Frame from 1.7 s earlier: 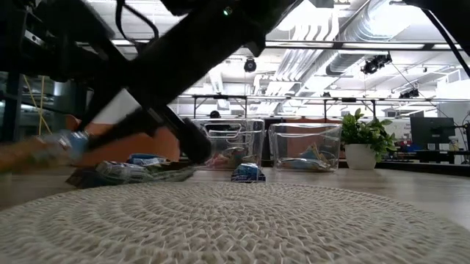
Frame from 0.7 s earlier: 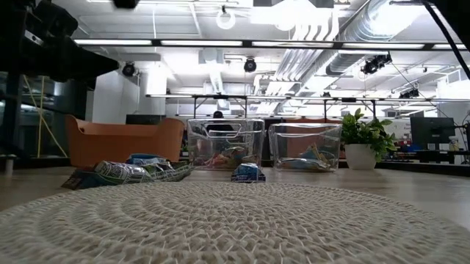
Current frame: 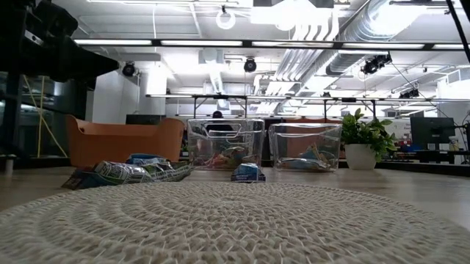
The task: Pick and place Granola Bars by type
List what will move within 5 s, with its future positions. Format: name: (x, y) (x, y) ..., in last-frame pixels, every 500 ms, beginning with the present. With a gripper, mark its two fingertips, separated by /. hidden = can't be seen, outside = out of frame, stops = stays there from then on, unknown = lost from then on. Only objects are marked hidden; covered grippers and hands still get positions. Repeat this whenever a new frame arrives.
orange granola bar: hidden hidden hidden hidden hidden (307, 140) (296, 154) (292, 158) stops
robot's right gripper: outside outside outside (273, 5)/(275, 5) (294, 84)/(297, 83) (301, 125)/(304, 125) (295, 128)/(302, 127) (270, 89)/(279, 92) (241, 11)/(247, 21) outside (230, 24)/(242, 39)

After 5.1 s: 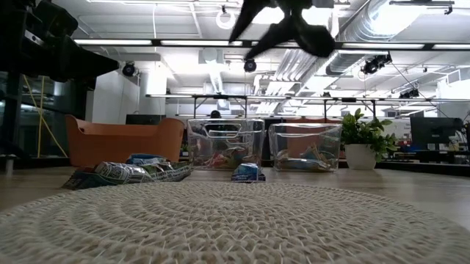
robot's right gripper: (229, 43)/(242, 56) (242, 100)/(255, 107) (192, 78)/(203, 87) (222, 111)/(236, 114) (223, 120)/(248, 124) (228, 139)/(259, 142) (239, 148)/(271, 148) (233, 166)/(266, 165) (232, 182)/(266, 180) (232, 186)/(262, 184) (237, 186)/(257, 185)

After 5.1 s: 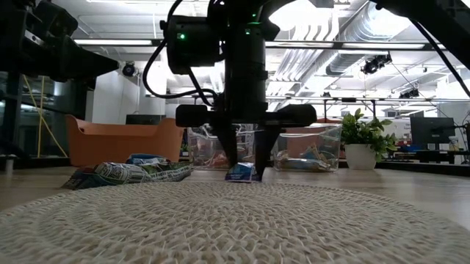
blue granola bar: (243, 173) (238, 169) (191, 109) (131, 24) (143, 10) (149, 24) (155, 38) (164, 79) (167, 100) stops
robot's right gripper: (238, 186)/(257, 185) (240, 176)/(250, 176) (186, 121)/(194, 124) (122, 23)/(127, 30) (143, 6)/(145, 12) (170, 19)/(171, 22) (158, 23)/(159, 25) (160, 73)/(161, 75) (166, 99)/(168, 101) (165, 101)/(167, 104) (162, 98)/(167, 105)

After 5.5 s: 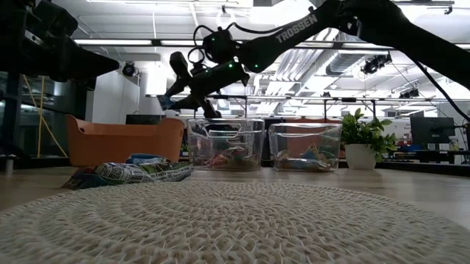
robot's right gripper: (161, 97)/(167, 105) (159, 93)/(167, 105) (157, 91)/(166, 105) (160, 97)/(172, 112) (156, 81)/(165, 97) outside/(162, 8) (230, 1)/(232, 17) outside outside outside outside

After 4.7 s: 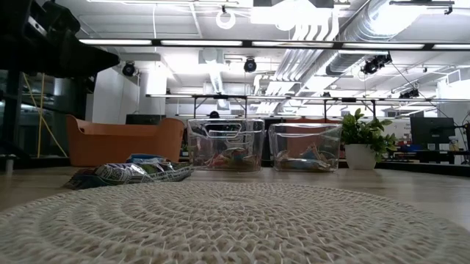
robot's left gripper: (115, 61)/(115, 61) (116, 59)/(116, 59) (117, 54)/(117, 54) (119, 21)/(119, 21) outside (104, 1)/(104, 1) (110, 29)/(110, 29) (117, 59)/(117, 59) (125, 88)/(125, 88) (129, 110)/(129, 110) (132, 135)/(140, 134)
robot's right gripper: outside outside (368, 20)/(368, 20) (366, 37)/(366, 37) (366, 65)/(366, 65) (361, 72)/(361, 72) (371, 60)/(371, 60) (365, 68)/(365, 69) (363, 72)/(363, 72) (362, 81)/(362, 81) (362, 82)/(362, 82)

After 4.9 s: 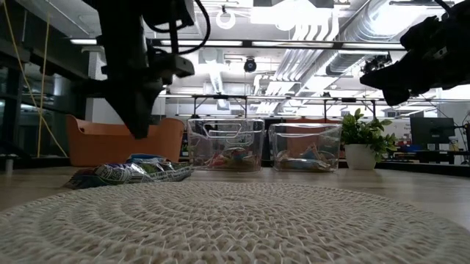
blue granola bar: (148, 162) (148, 162) (148, 162) (145, 162) (142, 162) (144, 150) (154, 102) hidden hidden hidden hidden
robot's left gripper: (134, 130)/(138, 130) (133, 142)/(160, 138) (132, 157)/(159, 155) (126, 172)/(153, 173) (129, 173)/(145, 174) (137, 164)/(145, 163) (163, 111)/(170, 107) outside outside outside (136, 32)/(140, 31)

